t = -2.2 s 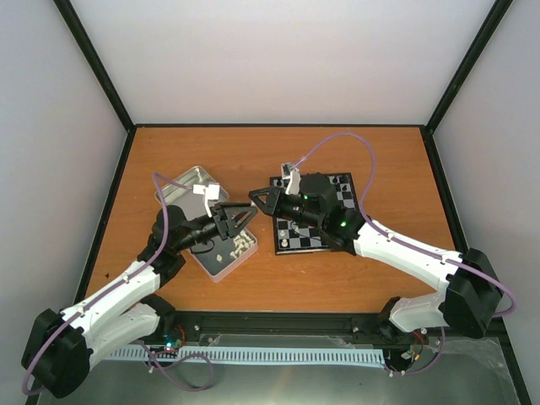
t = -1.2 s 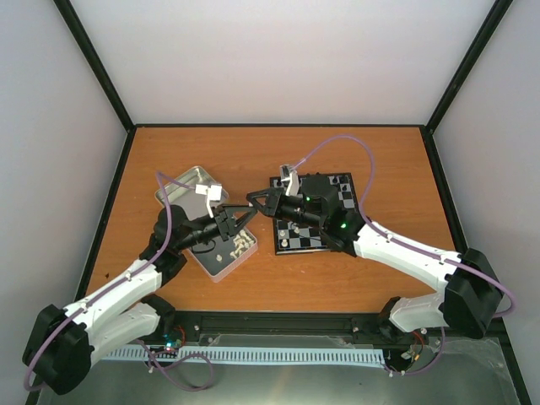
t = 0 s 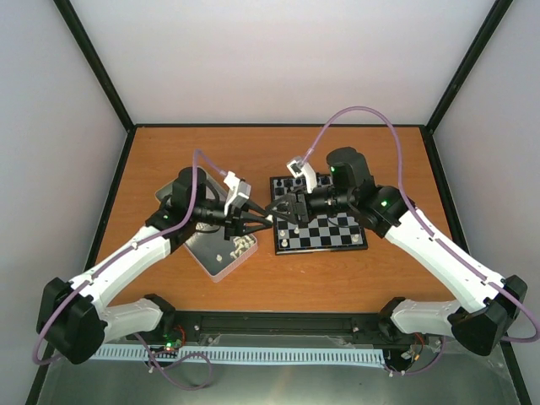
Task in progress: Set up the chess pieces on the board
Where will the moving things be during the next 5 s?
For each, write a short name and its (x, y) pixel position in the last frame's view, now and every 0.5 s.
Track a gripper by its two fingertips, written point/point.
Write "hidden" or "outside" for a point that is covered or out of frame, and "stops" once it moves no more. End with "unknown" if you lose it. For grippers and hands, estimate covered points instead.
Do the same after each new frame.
tall white chess piece: (269, 218) (271, 219) (305, 218) hidden hidden hidden hidden hidden hidden hidden hidden
left gripper: (270, 219)/(273, 224) (270, 220)/(273, 225) (266, 194)/(273, 213) (251, 185)/(253, 192) (247, 187)/(248, 191) stops
right gripper: (266, 208)/(269, 213) (270, 210)/(272, 216) (305, 213)/(307, 222) (312, 230)/(314, 239) (310, 234)/(313, 242) (313, 235)/(316, 244) (313, 238)/(316, 246) (310, 232)/(314, 239) (310, 237)/(316, 241) (311, 237)/(317, 241) (315, 239)/(323, 242)

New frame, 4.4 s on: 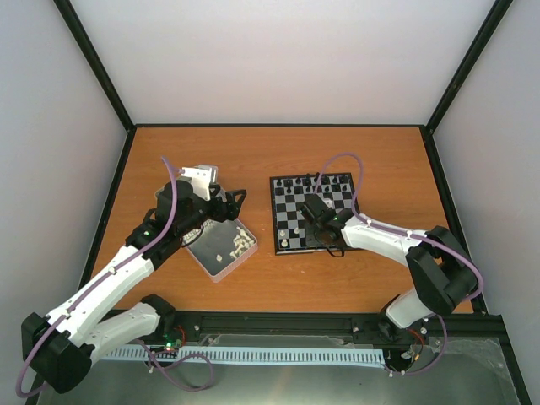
left gripper: (246, 190)/(246, 194) (246, 190)/(247, 195) (246, 191)/(247, 195) (245, 191)/(246, 195) (244, 193)/(245, 197) (242, 202)/(242, 207) (236, 224)/(236, 233) (238, 233)/(236, 241) (238, 235)/(237, 241) (238, 233)/(237, 239) (239, 231)/(237, 236)
right gripper: (310, 237)/(316, 241) (314, 239)/(322, 242) (317, 240)/(326, 242) (299, 227)/(307, 231) (294, 229)/(301, 232) (294, 228)/(301, 230) (304, 218)/(311, 222) (307, 219)/(315, 224) stops

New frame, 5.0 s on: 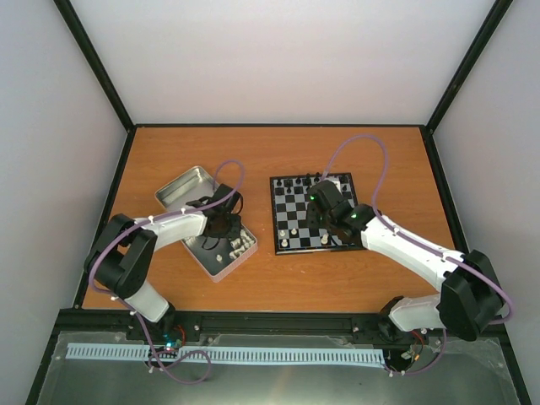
white pawn: hidden hidden (242, 206) (249, 202) (249, 201) (252, 200) hidden hidden hidden hidden hidden
left gripper: (239, 231)/(237, 236) (239, 213)/(237, 219) (242, 200)/(240, 207) (248, 196)/(247, 203) (249, 196)/(247, 202) (244, 193)/(240, 209) (226, 195)/(225, 215) (223, 202)/(221, 224) (220, 204)/(219, 228) stops
right gripper: (308, 223)/(316, 228) (284, 214)/(292, 225) (260, 209)/(266, 221) (246, 206)/(249, 213) (248, 202)/(248, 208) (253, 200)/(252, 205) (284, 218)/(288, 225) (295, 231)/(301, 234) (299, 232)/(305, 235) stops

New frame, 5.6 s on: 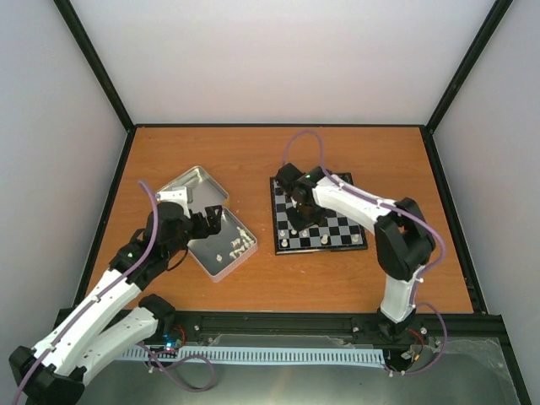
white pawn: (219, 257) (219, 257) hidden hidden hidden (262, 213) hidden hidden hidden hidden hidden
left gripper: (221, 207)/(219, 230) (224, 228)/(224, 244) (223, 248)/(219, 257) (222, 252)/(219, 257) (227, 234)/(225, 240) (266, 209)/(265, 215) (312, 205)/(309, 211) (314, 215)/(310, 219) (316, 226)/(311, 227) stops
right gripper: (295, 227)/(304, 228) (298, 218)/(305, 224) (299, 218)/(305, 225) (302, 221)/(308, 228) (309, 218)/(314, 225) (344, 208)/(344, 221) (371, 209)/(367, 225) (369, 211)/(365, 228) (366, 214)/(364, 231) (364, 214)/(361, 231) (361, 214)/(357, 230)

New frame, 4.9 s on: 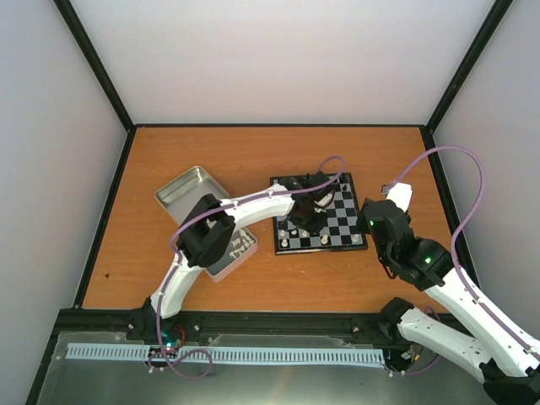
white knight: (236, 243) (236, 243) (236, 243) hidden hidden hidden hidden hidden (254, 215) (270, 214) (276, 214)
left gripper: (317, 230)/(310, 231) (323, 224)/(315, 225) (281, 213)/(276, 219) (261, 229)/(254, 234) (244, 242)/(235, 247) (242, 242)/(235, 247) (241, 242)/(235, 246) (241, 240)/(235, 245) (252, 216)/(254, 222) (269, 213)/(271, 219) (275, 213)/(275, 219)
right gripper: (361, 214)/(358, 230) (359, 214)/(356, 231) (354, 214)/(351, 231) (347, 214)/(345, 230) (341, 214)/(339, 229) (340, 214)/(339, 229) (337, 214)/(336, 229) (330, 211)/(330, 229) (287, 215)/(290, 223) (272, 211)/(275, 217) (270, 210)/(273, 216)

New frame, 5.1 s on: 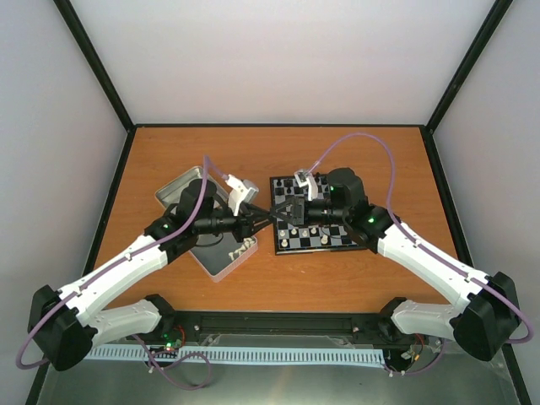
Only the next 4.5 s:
white knight: (276, 214) (299, 216) hidden hidden hidden hidden (344, 241) stops
left gripper: (275, 213)/(275, 219) (268, 209)/(269, 214) (262, 206)/(262, 212) (261, 207)/(261, 212) (261, 207)/(261, 212) (261, 208)/(260, 214) (254, 211)/(253, 219) (243, 229)/(242, 243) (243, 234)/(241, 246) (245, 235)/(241, 246)
right gripper: (271, 210)/(273, 216) (298, 212)/(301, 219) (329, 226)/(330, 234) (337, 232)/(340, 240) (338, 237)/(343, 243) (338, 237)/(345, 243) (337, 231)/(343, 239) stops

